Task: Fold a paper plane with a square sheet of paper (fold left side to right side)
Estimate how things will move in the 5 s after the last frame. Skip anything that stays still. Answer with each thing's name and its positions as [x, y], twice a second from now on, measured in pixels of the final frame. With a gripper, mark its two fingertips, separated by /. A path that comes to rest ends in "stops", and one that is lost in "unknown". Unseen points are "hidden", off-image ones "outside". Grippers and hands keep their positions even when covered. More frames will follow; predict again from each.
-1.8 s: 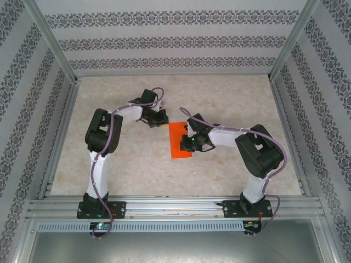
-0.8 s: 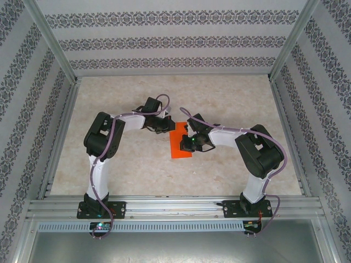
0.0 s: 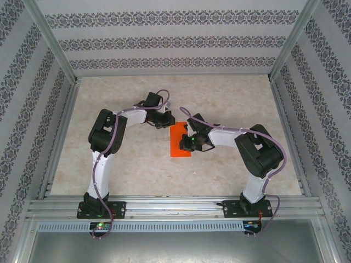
robot's left gripper: [174, 124]/[174, 124] [168, 117]/[169, 117] [170, 131]/[170, 131] [173, 140]/[174, 140] stops
robot's right gripper: [181, 149]/[181, 149] [181, 149]/[181, 149] [181, 149]/[181, 149] [181, 149]/[181, 149] [181, 149]/[181, 149] [184, 143]/[189, 144] [187, 149]/[193, 152] [186, 151]/[192, 153] [184, 149]/[189, 152] [184, 145]/[189, 148] [184, 140]/[189, 143]

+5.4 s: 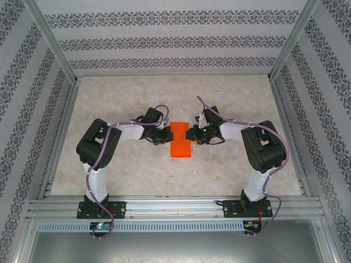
robot's left gripper: [173, 141]/[173, 141] [171, 140]/[174, 139] [174, 140]/[181, 143] [183, 151]/[191, 161] [181, 148]/[187, 157] [185, 152]/[185, 152] [184, 149]/[184, 149] [182, 150]/[182, 150] [182, 150]/[182, 150] [178, 148]/[179, 148] [177, 146]/[177, 146]
robot's right gripper: [185, 139]/[189, 140] [187, 141]/[187, 141] [187, 140]/[187, 140] [187, 140]/[187, 140] [187, 140]/[187, 140] [187, 139]/[187, 139] [197, 127]/[201, 131] [190, 151]/[190, 151] [188, 155]/[188, 155] stops

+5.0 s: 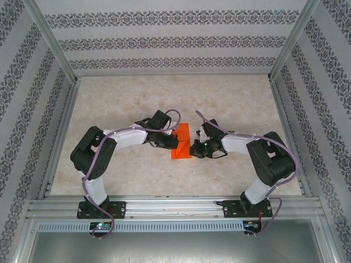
robot's right gripper: [190, 155]/[190, 155] [190, 155]/[190, 155] [190, 155]/[190, 155] [190, 155]/[190, 155] [190, 155]/[190, 155] [190, 155]/[190, 155] [190, 152]/[191, 152] [179, 144]/[179, 144] [177, 144]/[177, 144] [178, 144]/[178, 144] [180, 147]/[180, 147]

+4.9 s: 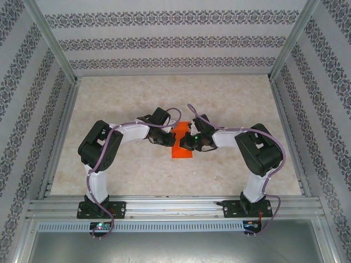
robot's left gripper: [173, 144]/[173, 144] [172, 143]/[175, 144] [171, 139]/[172, 139] [175, 153]/[176, 153] [176, 155]/[176, 155] stops

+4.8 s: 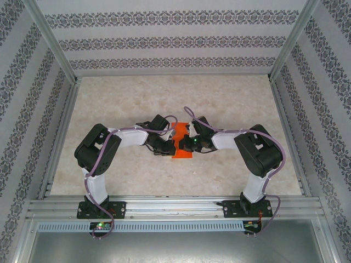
robot's left gripper: [174, 155]/[174, 155] [175, 155]/[175, 155] [175, 154]/[175, 154] [175, 154]/[175, 154] [175, 154]/[175, 154] [176, 153]/[176, 153] [182, 146]/[182, 146] [182, 150]/[183, 150] [182, 150]/[182, 150] [179, 153]/[179, 153] [177, 155]/[177, 155]
robot's right gripper: [179, 148]/[179, 148] [184, 144]/[184, 144] [192, 138]/[192, 138] [198, 131]/[198, 131] [186, 140]/[186, 140] stops

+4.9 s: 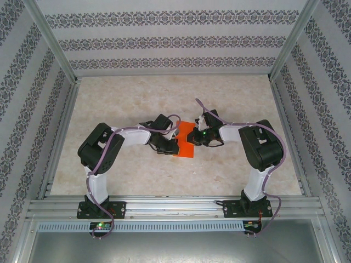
orange paper sheet: [184, 139] [185, 139] [186, 139] [187, 139] [187, 139] [187, 138] [187, 137] [187, 130] [188, 108] [186, 89] [180, 89]
robot's left gripper: [177, 154]/[177, 154] [176, 155]/[176, 155] [169, 156]/[171, 156] [171, 143]/[177, 142] [179, 141]/[180, 140] [178, 138]/[178, 138] [177, 137]/[178, 137] [169, 130]/[174, 129] [148, 111]/[159, 109] [162, 105]/[166, 106] [171, 106]/[172, 107]
robot's right gripper: [188, 142]/[188, 142] [188, 142]/[188, 142] [189, 140]/[191, 141] [192, 130]/[202, 135] [193, 137]/[203, 142] [190, 137]/[196, 140] [183, 136]/[188, 139] [185, 135]/[185, 135] [189, 109]/[189, 109] [185, 95]/[185, 95] [179, 96]/[179, 96]

